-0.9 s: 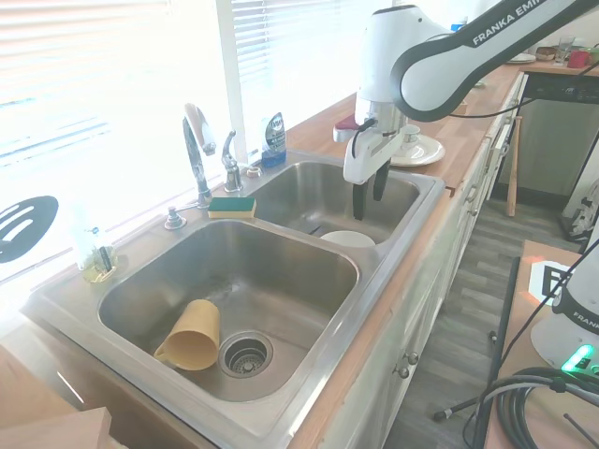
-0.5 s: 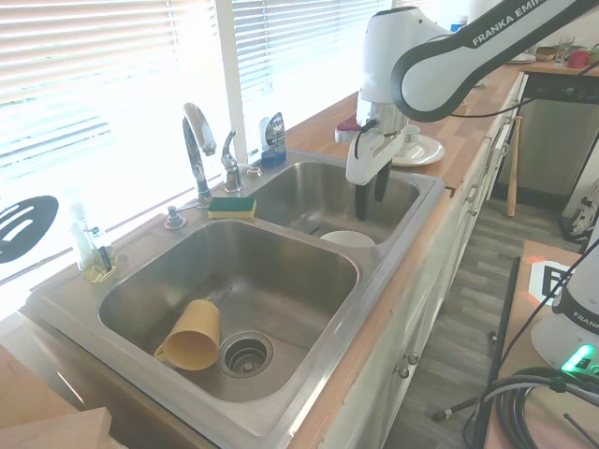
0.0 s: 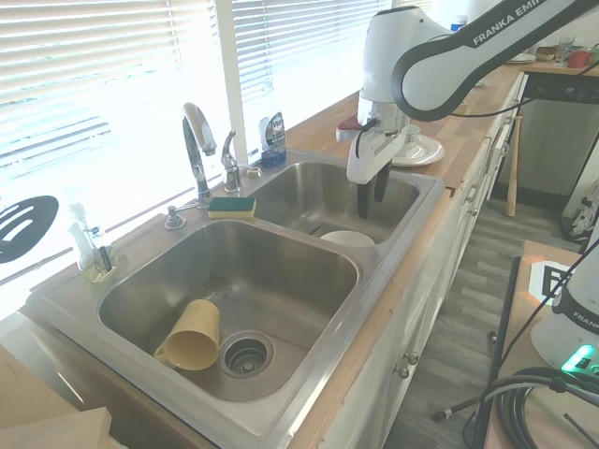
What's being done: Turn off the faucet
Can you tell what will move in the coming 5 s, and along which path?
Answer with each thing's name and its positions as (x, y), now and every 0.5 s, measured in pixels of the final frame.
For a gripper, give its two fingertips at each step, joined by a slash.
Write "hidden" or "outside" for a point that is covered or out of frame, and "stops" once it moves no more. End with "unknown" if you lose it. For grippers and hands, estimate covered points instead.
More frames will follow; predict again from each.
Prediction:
chrome faucet handle: (228, 151) (228, 151) (228, 151) (228, 151) (228, 151) (228, 151) (228, 151) (232, 154) (237, 158) stops
robot gripper: (361, 221)/(379, 201) (367, 214)/(376, 205) (325, 193)/(332, 186) (283, 172)/(287, 168) (241, 151)/(242, 150) (216, 130)/(218, 129) (221, 141)/(224, 140) (227, 146)/(230, 146) (237, 153)/(240, 152) (253, 165)/(256, 164) (280, 183)/(283, 182)

